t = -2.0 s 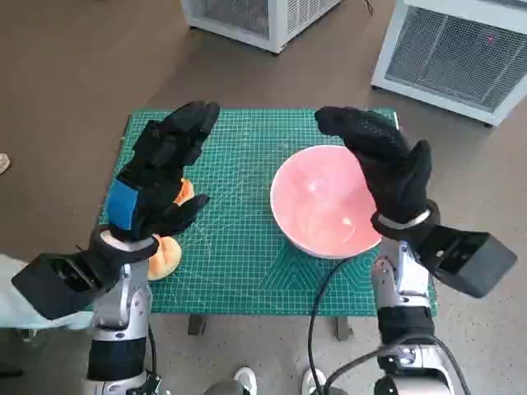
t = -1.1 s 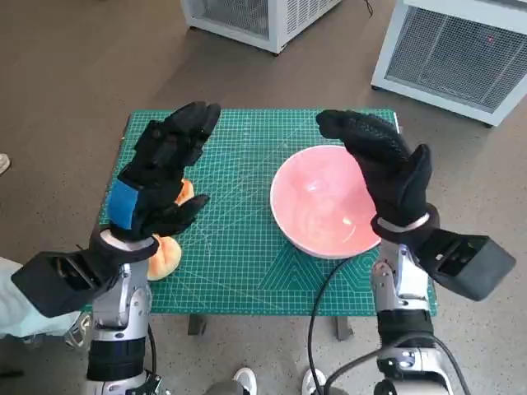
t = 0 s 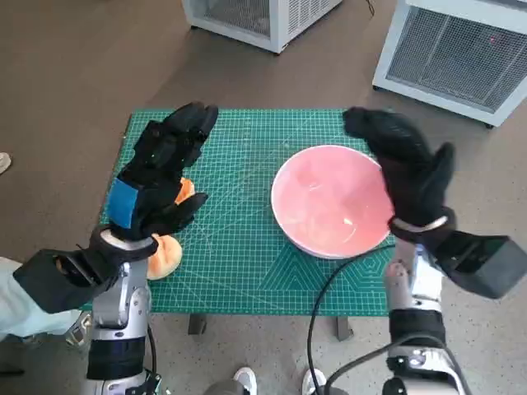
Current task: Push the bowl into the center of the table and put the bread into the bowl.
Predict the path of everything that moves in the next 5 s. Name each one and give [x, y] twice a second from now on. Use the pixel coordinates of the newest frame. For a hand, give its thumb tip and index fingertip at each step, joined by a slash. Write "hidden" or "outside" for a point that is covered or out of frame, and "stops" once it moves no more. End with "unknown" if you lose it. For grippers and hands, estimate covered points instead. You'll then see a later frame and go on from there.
pink bowl: [333, 202] [333, 202] [333, 202] [333, 202] [333, 202] [322, 201] [303, 199] [287, 198] [275, 199] [270, 200] [270, 200]
hand on the left: [205, 196]/[215, 109] [205, 196]/[215, 109] [204, 195]/[213, 109] [202, 194]/[211, 108] [201, 194]/[208, 107] [197, 196]/[204, 108] [189, 202]/[193, 112] [180, 206]/[180, 116] [175, 209]/[171, 120] [176, 208]/[172, 120] [181, 204]/[177, 117]
hand on the right: [449, 145]/[347, 114] [491, 143]/[394, 110] [507, 142]/[428, 111] [491, 143]/[425, 118] [474, 143]/[423, 125] [453, 143]/[409, 129] [432, 140]/[389, 126] [416, 135]/[372, 122] [399, 131]/[355, 120] [397, 119]/[351, 109] [406, 102]/[355, 91]

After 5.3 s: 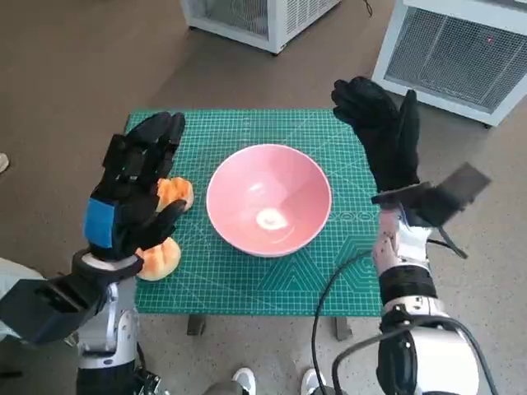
oblong striped bread: [164, 193] [164, 193] [164, 193] [164, 193] [164, 193] [164, 193] [164, 193] [164, 193] [164, 193] [168, 176] [172, 158]
hand on the left: [184, 202]/[180, 116] [185, 200]/[183, 114] [180, 198]/[178, 113] [154, 197]/[144, 115] [136, 197]/[122, 119] [147, 202]/[145, 135] [159, 206]/[169, 151] [164, 207]/[176, 164] [167, 207]/[179, 175] [170, 194]/[184, 155] [172, 180]/[189, 135]
hand on the right: [412, 91]/[357, 80] [413, 109]/[340, 94] [413, 124]/[325, 106] [411, 125]/[323, 107] [410, 126]/[322, 108] [413, 128]/[324, 109] [415, 129]/[327, 109] [418, 131]/[330, 111] [421, 134]/[332, 113] stops

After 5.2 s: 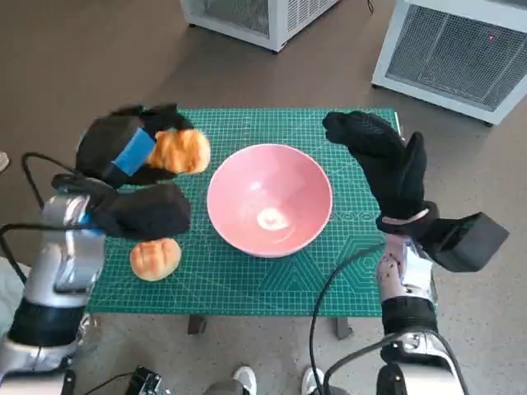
oblong striped bread: [174, 151] [220, 159] [257, 182] [263, 196] [266, 206] [270, 209] stops
hand on the left: [173, 174]/[191, 127] [213, 182]/[240, 133] [246, 202]/[281, 159] [253, 214]/[287, 175] [256, 220]/[297, 163] [222, 229]/[261, 150] [165, 256]/[196, 168] [152, 278]/[182, 191] [150, 298]/[182, 216] [160, 295]/[184, 226] [161, 286]/[183, 227]
hand on the right: [417, 134]/[329, 116] [419, 136]/[329, 118] [420, 139]/[331, 120] [423, 142]/[334, 123] [424, 143]/[334, 123] [421, 144]/[332, 124] [419, 145]/[331, 126] [416, 144]/[329, 126] stops

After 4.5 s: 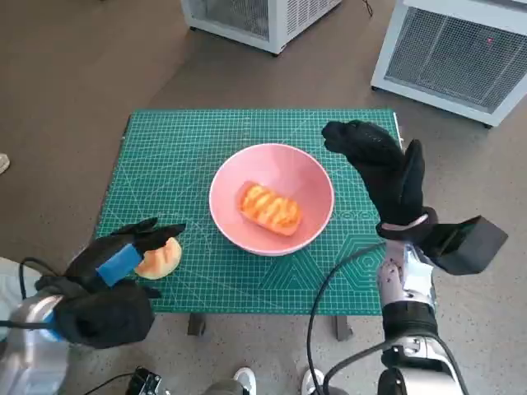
round bread bun: [156, 257] [156, 257] [153, 254] [149, 254] [150, 238] [176, 196] [222, 173] [261, 175] [270, 191] [272, 211] [263, 216]
hand on the left: [160, 295]/[184, 226] [161, 286]/[183, 227] [160, 275]/[177, 235] [155, 274]/[171, 242] [153, 261]/[174, 221] [175, 220]/[200, 178] [217, 196]/[248, 157] [251, 196]/[286, 163] [260, 210]/[297, 176] [266, 218]/[305, 166] [260, 209]/[289, 135]
hand on the right: [416, 142]/[327, 126] [417, 141]/[329, 126] [416, 142]/[328, 128] [417, 142]/[329, 127] [417, 142]/[328, 127] [416, 142]/[328, 127] [416, 142]/[329, 128] [419, 144]/[331, 128] [424, 147]/[335, 129] [429, 145]/[336, 125] [431, 143]/[335, 121]

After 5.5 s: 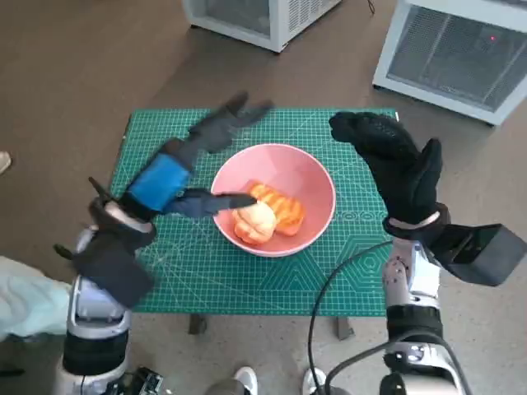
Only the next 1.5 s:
hand on the left: [254, 200]/[272, 105] [241, 196]/[244, 96] [228, 193]/[217, 87] [217, 190]/[195, 80]
hand on the right: [434, 141]/[334, 118] [436, 132]/[332, 106] [438, 123]/[330, 95] [440, 115]/[329, 86]

